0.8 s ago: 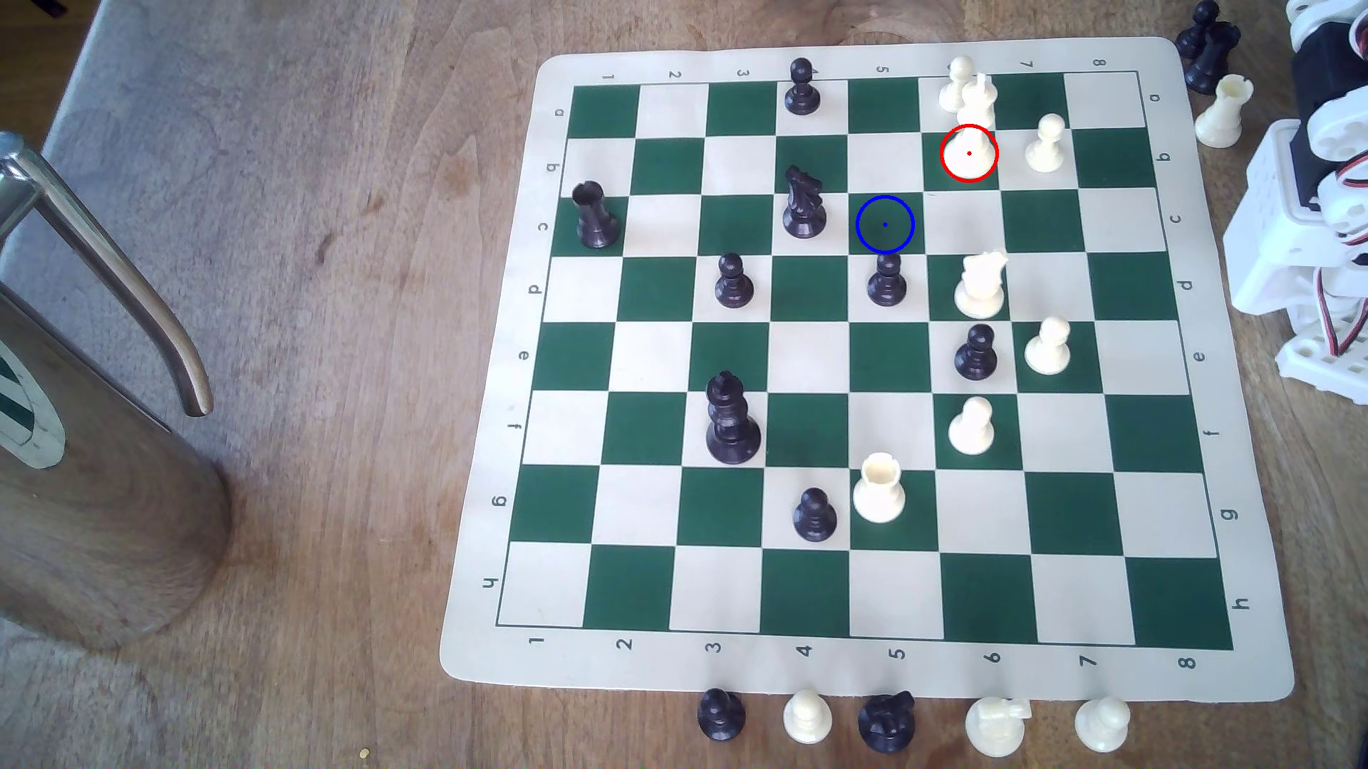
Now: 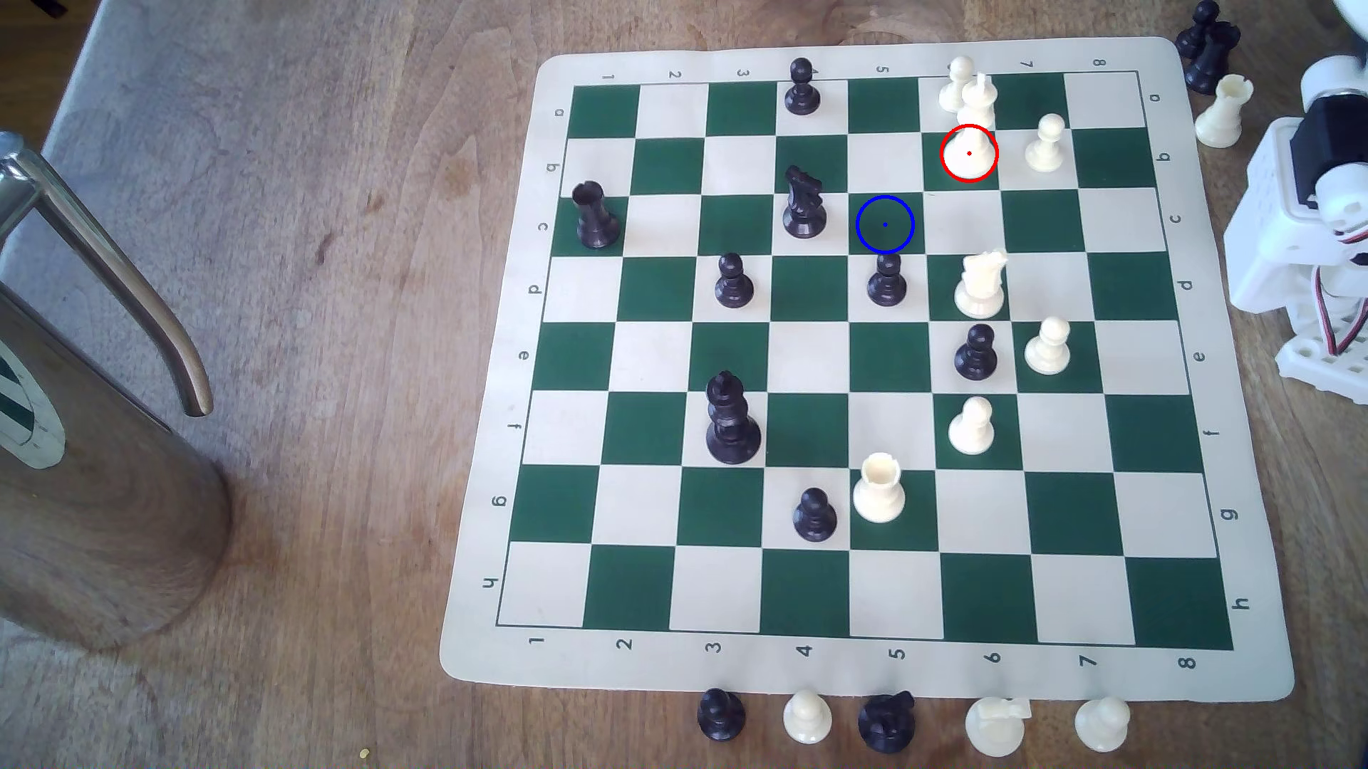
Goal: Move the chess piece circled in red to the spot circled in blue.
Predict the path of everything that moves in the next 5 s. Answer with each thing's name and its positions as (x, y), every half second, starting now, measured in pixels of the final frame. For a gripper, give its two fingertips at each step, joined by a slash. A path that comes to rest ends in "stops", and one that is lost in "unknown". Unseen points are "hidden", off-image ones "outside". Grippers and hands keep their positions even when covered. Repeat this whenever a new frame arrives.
white chess king: (973, 130) (973, 130) (973, 130) (973, 130) (973, 130) (973, 130) (974, 125) (981, 101) (938, 146) (896, 191) (887, 198)
gripper: outside outside outside (1014, 72)/(1049, 39) (974, 115)/(1002, 87) (965, 120)/(990, 93) (959, 124)/(978, 105) (970, 123)/(978, 114) (946, 126)/(953, 114) (880, 184)/(887, 173) (875, 185)/(882, 175)

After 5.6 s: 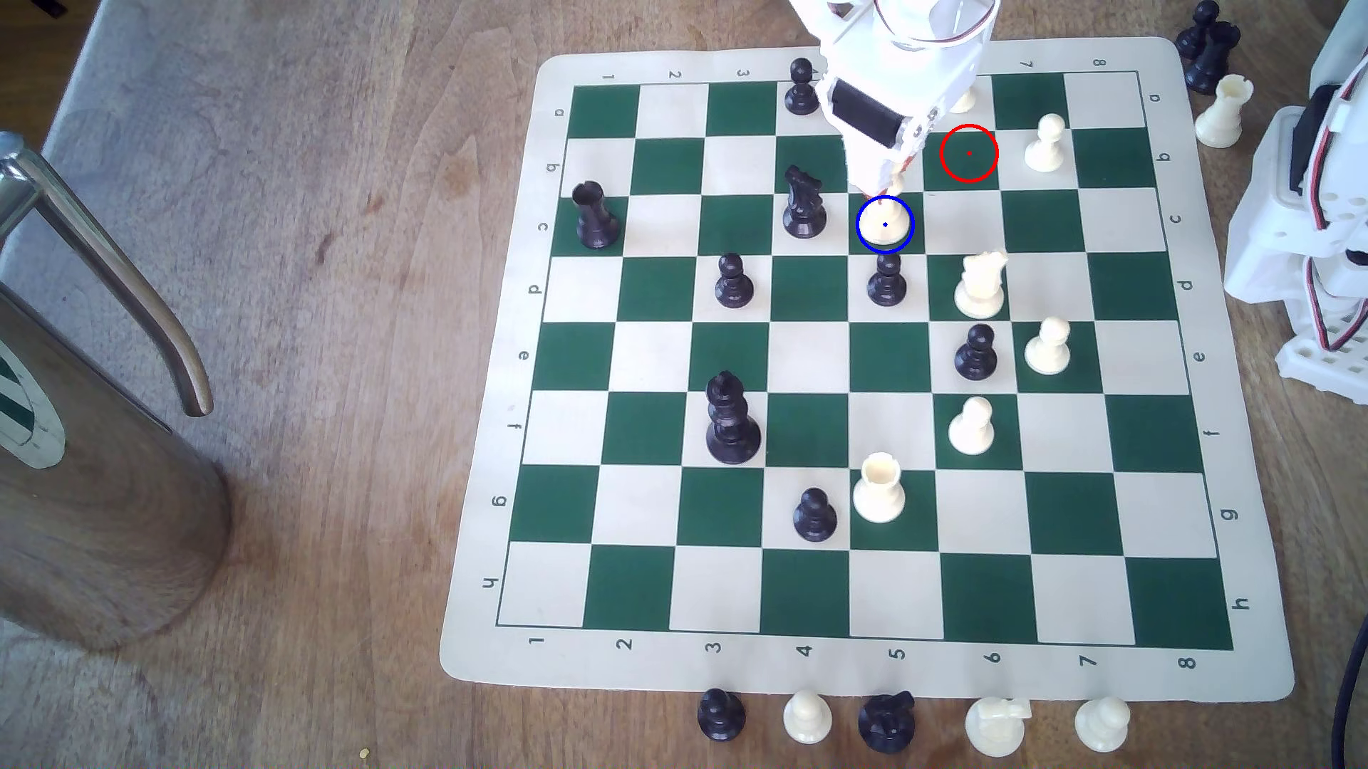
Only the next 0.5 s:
gripper: (873, 197)/(880, 186) (895, 191)/(918, 158)

